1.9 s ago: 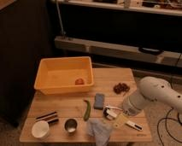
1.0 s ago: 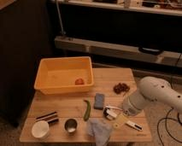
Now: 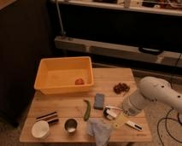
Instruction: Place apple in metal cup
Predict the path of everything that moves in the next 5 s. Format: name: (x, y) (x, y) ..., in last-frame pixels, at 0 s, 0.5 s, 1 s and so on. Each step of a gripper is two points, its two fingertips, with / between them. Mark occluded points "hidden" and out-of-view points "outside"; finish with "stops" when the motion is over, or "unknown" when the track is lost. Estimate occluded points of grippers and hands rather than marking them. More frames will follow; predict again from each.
robot's right gripper: (113, 125)/(117, 107) (113, 125)/(117, 106) (101, 104)/(107, 88) (85, 84)/(93, 70) (72, 75)/(85, 64) (72, 75)/(85, 64) (59, 79)/(71, 68) (61, 78)/(73, 68) (65, 79)/(76, 71) (66, 81)/(77, 72) (65, 84)/(76, 74)

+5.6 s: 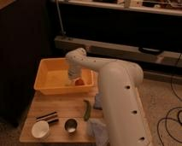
red apple: (80, 83) (80, 84) (80, 84) (80, 84) (80, 84) (80, 82) (80, 71) (88, 70) (92, 74) (94, 79) (88, 87)
robot's right gripper: (67, 87)/(78, 78) (69, 90)/(80, 80) (71, 90)/(82, 80) (72, 90)/(83, 80) (74, 90)/(82, 83) (78, 83)/(79, 82) (78, 72)/(79, 71) (86, 71)/(86, 71) (94, 80)/(94, 79) (93, 80)/(93, 79) (86, 87)/(87, 86)

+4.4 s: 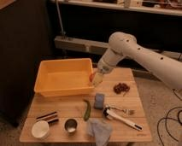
red apple: (95, 78) (90, 83) (77, 100) (73, 106) (69, 112) (65, 118) (66, 119) (66, 121) (68, 121) (69, 120) (70, 123)
robot's right gripper: (93, 80)/(94, 79) (89, 84)/(89, 83) (77, 100)/(77, 98) (72, 107)/(72, 105) (63, 110)/(63, 108) (63, 118)/(63, 116) (64, 121)/(63, 119) (65, 122)/(63, 121) (69, 128)/(61, 116) (73, 129)/(61, 112) (74, 129)/(61, 112)

